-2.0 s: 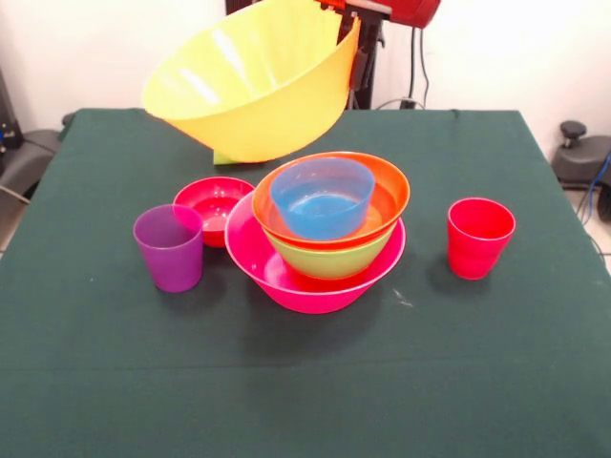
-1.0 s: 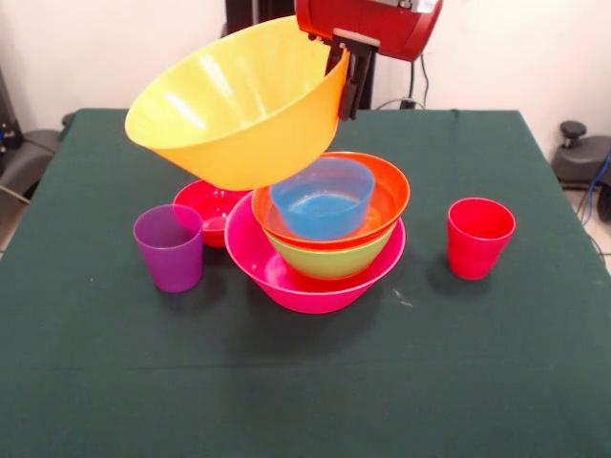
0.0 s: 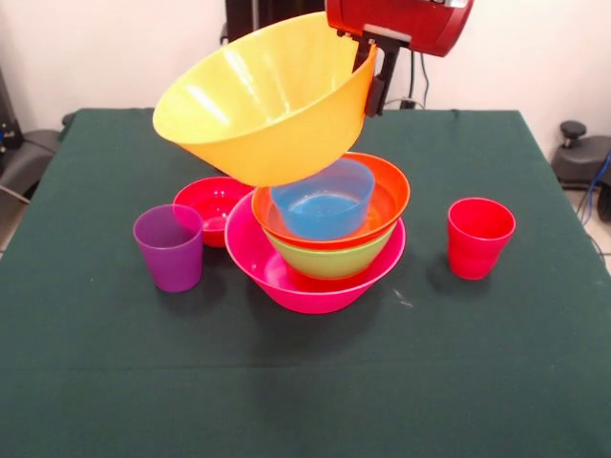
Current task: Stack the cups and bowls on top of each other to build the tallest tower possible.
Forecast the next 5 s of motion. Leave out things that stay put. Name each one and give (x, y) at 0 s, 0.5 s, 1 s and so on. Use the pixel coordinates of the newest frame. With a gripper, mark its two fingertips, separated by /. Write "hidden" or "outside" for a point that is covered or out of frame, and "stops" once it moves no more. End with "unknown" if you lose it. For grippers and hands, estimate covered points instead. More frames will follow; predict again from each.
large yellow bowl: (266, 100) (264, 110) (259, 120) (263, 121) (278, 121) (270, 123) (264, 130) (274, 138) (281, 146) (277, 149) (287, 141)
gripper: (364, 114)/(364, 114) (362, 126)/(362, 126) (351, 138)/(351, 138) (358, 138)/(358, 138) (373, 138)/(373, 138) (359, 141)/(359, 141) (351, 151)/(351, 151) (369, 157)/(369, 157) (367, 167)/(367, 167) (363, 170)/(363, 170) (376, 161)/(376, 161)

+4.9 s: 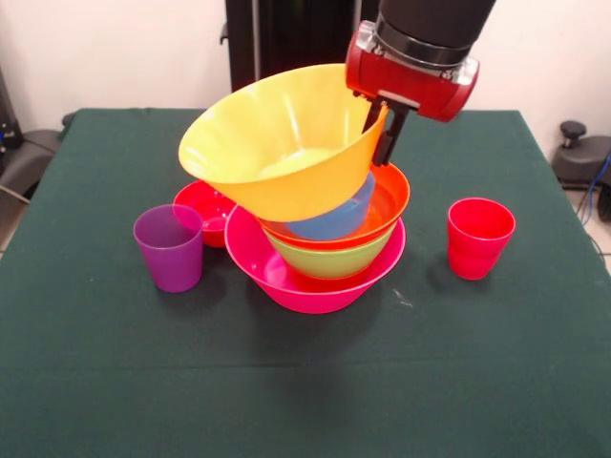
large yellow bowl: (284, 142) (296, 133) (304, 124) (309, 121) (314, 123) (314, 123) (308, 128) (304, 138) (321, 150) (317, 150) (314, 150)
gripper: (371, 164)/(371, 164) (385, 152)/(385, 152) (389, 142)/(389, 142) (395, 141)/(395, 141) (398, 140)/(398, 140) (397, 142)/(397, 142) (385, 139)/(385, 139) (381, 157)/(381, 157) (395, 175)/(395, 175) (391, 174)/(391, 174) (387, 176)/(387, 176)

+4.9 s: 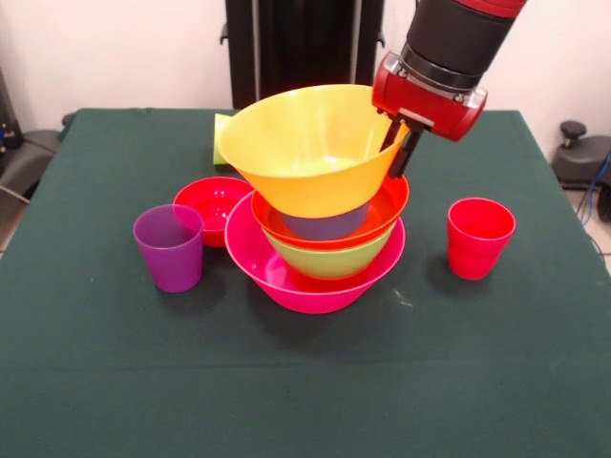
gripper: (387, 176)/(387, 176) (390, 180)/(380, 175) (400, 192)/(366, 176) (400, 194)/(367, 177) (404, 192)/(371, 175) (421, 180)/(385, 164) (440, 166)/(402, 150) (443, 160)/(405, 144) (457, 136)/(418, 121) (471, 60)/(430, 45) (492, 15)/(450, 1)

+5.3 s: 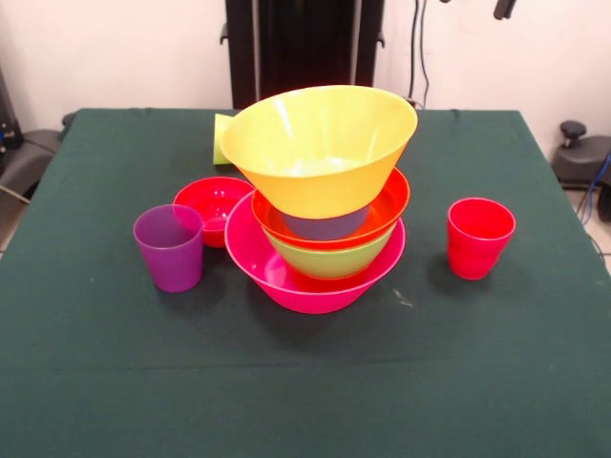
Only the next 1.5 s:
gripper: (495, 16)/(453, 2) (505, 17)/(463, 3) stops

